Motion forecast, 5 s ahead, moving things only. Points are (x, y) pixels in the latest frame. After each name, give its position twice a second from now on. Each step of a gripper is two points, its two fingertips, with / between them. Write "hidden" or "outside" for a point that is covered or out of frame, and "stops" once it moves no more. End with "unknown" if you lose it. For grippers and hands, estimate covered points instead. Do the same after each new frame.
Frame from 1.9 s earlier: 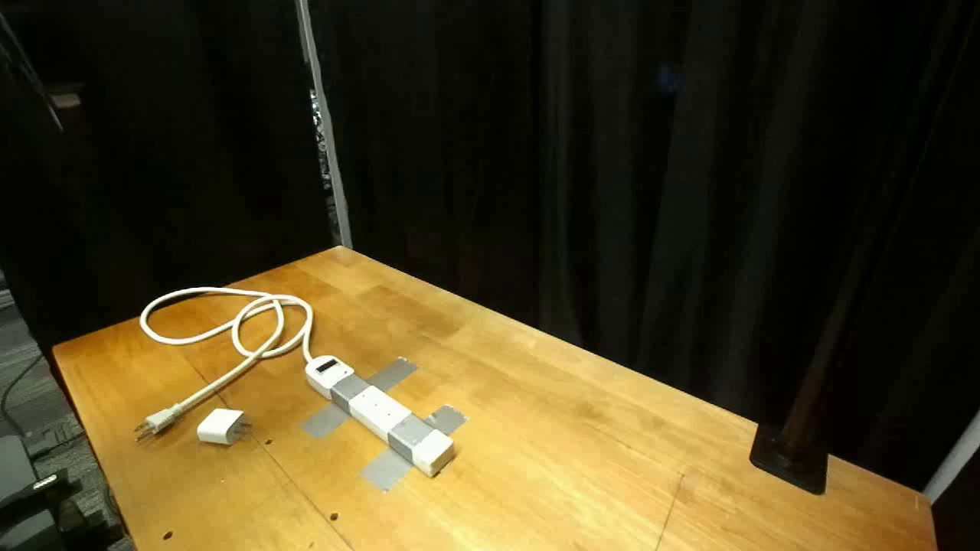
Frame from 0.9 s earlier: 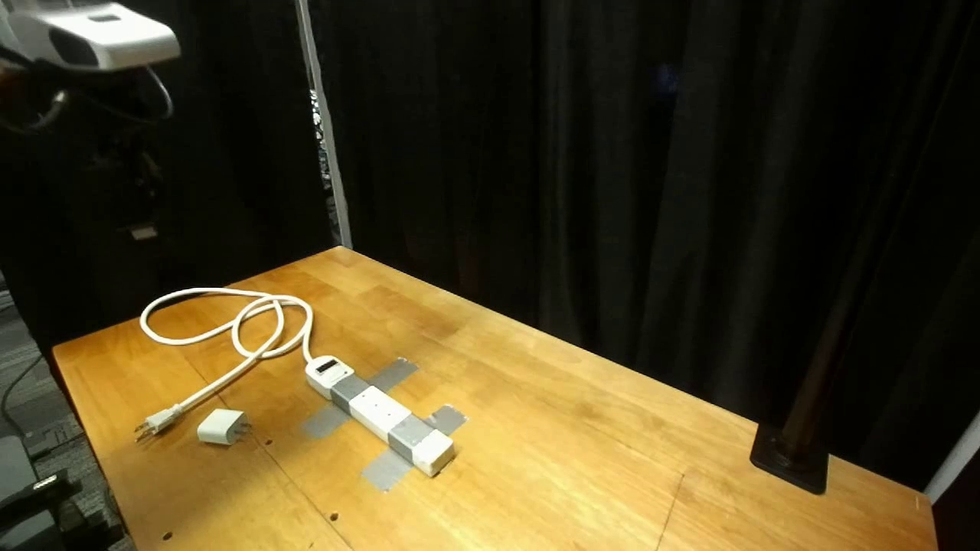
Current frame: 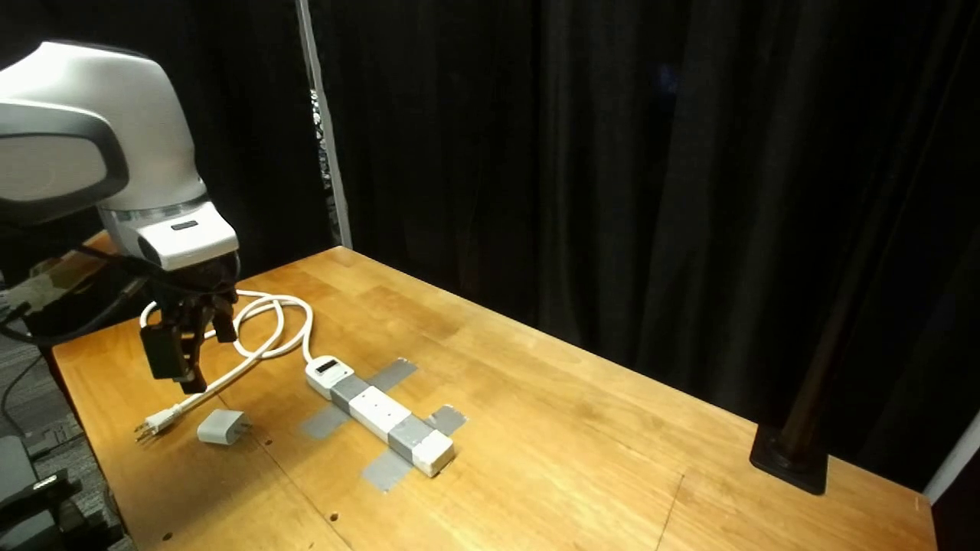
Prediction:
white power adapter: (222, 427) (222, 427) (222, 427) (218, 430) (232, 429) (261, 420) stops
gripper: (198, 387)/(226, 341) (199, 447)/(232, 395) (197, 463)/(228, 410) (198, 452)/(223, 403) (220, 449)/(233, 422) (257, 421)/(267, 397) (285, 342)/(287, 322) (289, 388)/(301, 348) (272, 441)/(288, 394) (265, 442)/(273, 417) (261, 436)/(269, 412)

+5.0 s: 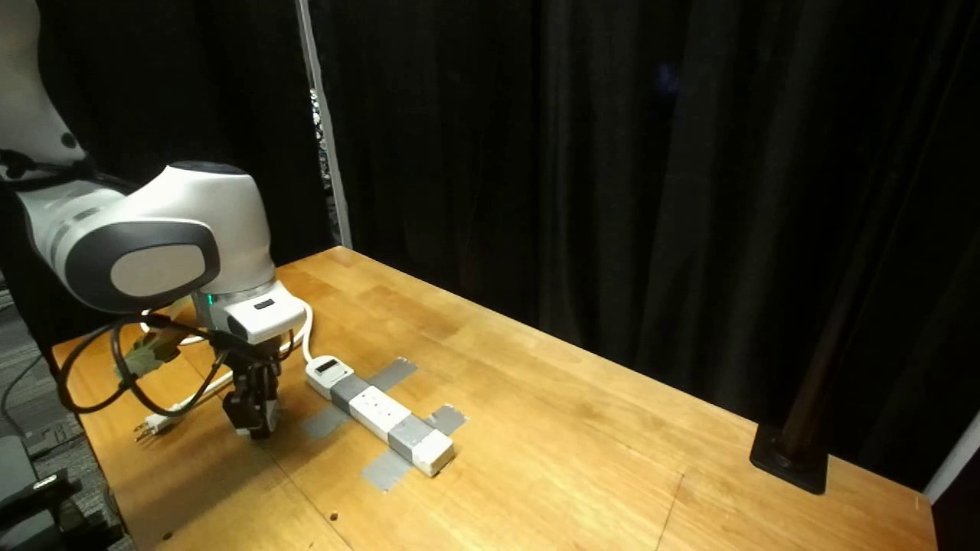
white power adapter: (256, 418) (286, 326) (359, 304) (421, 325) (459, 345) (461, 351) (464, 358) stops
gripper: (261, 436)/(269, 412) (290, 347)/(292, 329) (369, 319)/(360, 306) (442, 334)/(429, 321) (466, 370)/(452, 352) (451, 369)/(423, 345) (476, 346)/(447, 324) (441, 367)/(430, 332) (404, 373)/(416, 341) (365, 334)/(390, 320) (375, 317)/(396, 303)

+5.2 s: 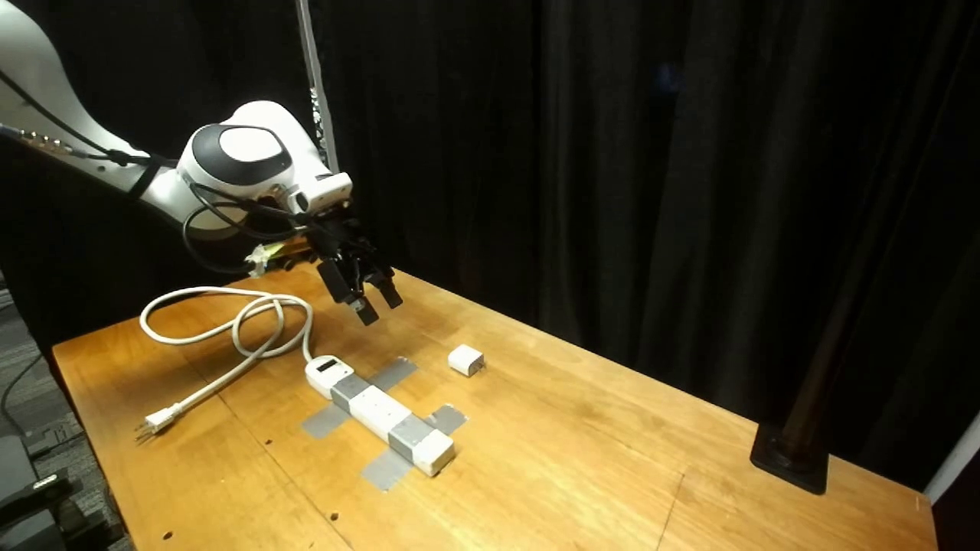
white power adapter: (465, 361) (465, 361) (465, 361) (465, 361) (467, 359) (470, 356) (463, 354) (440, 356) (418, 357) (384, 350) (348, 340)
gripper: (375, 321)/(397, 307) (401, 334)/(428, 315) (441, 350)/(467, 327) (453, 359)/(478, 335) (456, 370)/(482, 347) (470, 366)/(484, 353) (464, 356)/(478, 345) (464, 321)/(476, 309) (437, 375)/(454, 357) (367, 351)/(388, 330) (334, 354)/(358, 335)

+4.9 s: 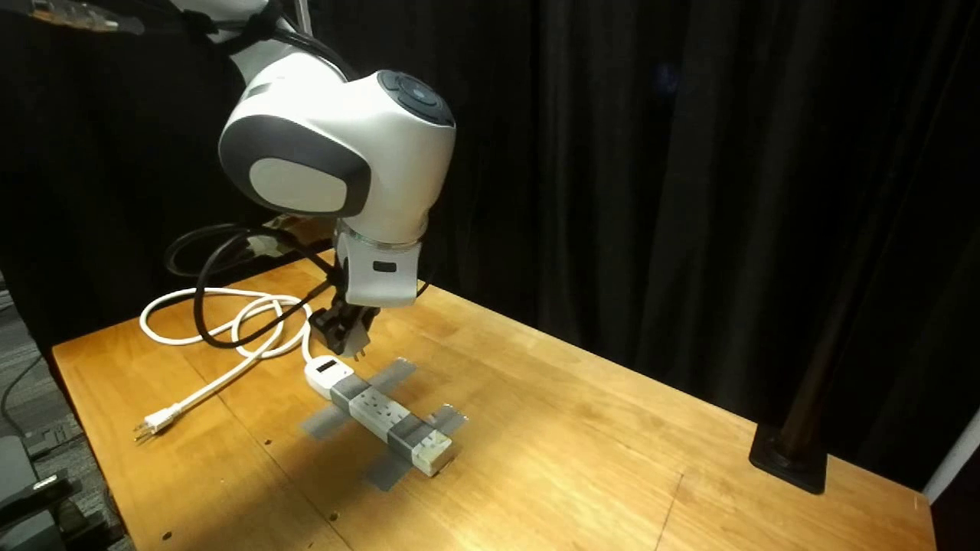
white power adapter: (351, 338) (340, 342) (343, 334) (383, 344) (378, 360) (373, 373) (370, 378) (369, 378) (369, 378) (370, 381) (371, 390)
gripper: (335, 352)/(359, 333) (321, 356)/(347, 338) (326, 342)/(353, 332) (369, 353)/(396, 344) (362, 367)/(391, 358) (353, 385)/(380, 372) (351, 398)/(376, 380) (349, 397)/(373, 377) (348, 396)/(371, 376) (351, 398)/(374, 378) (360, 419)/(383, 398)

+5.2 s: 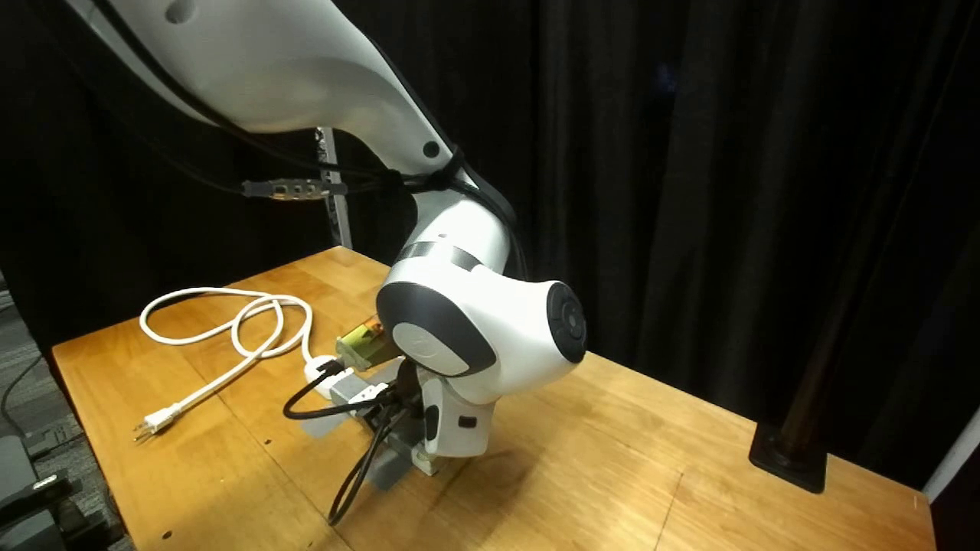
white power adapter: (372, 393) (371, 393) (371, 392) (377, 394) (380, 396) (380, 397) (380, 399) (380, 400) (380, 400) (384, 398) (390, 380)
gripper: (359, 419)/(383, 398) (359, 419)/(382, 398) (344, 432)/(377, 394) (342, 420)/(381, 377) (375, 419)/(415, 377) (381, 431)/(418, 392) (375, 421)/(397, 399) (352, 427)/(395, 386) (353, 425)/(382, 397) (357, 421)/(379, 400) (386, 388)/(403, 367)

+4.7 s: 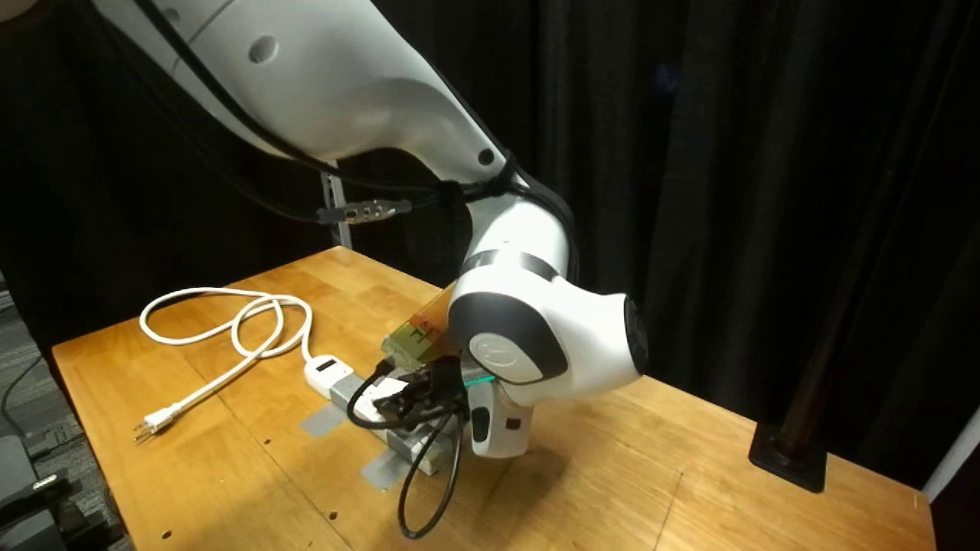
white power adapter: (389, 393) (389, 371) (374, 376) stops
gripper: (376, 413)/(396, 392) (381, 388)/(397, 368) (368, 405)/(385, 386) (361, 403)/(378, 382) (373, 401)/(388, 379) (366, 404)/(384, 382) (361, 404)/(381, 383) stops

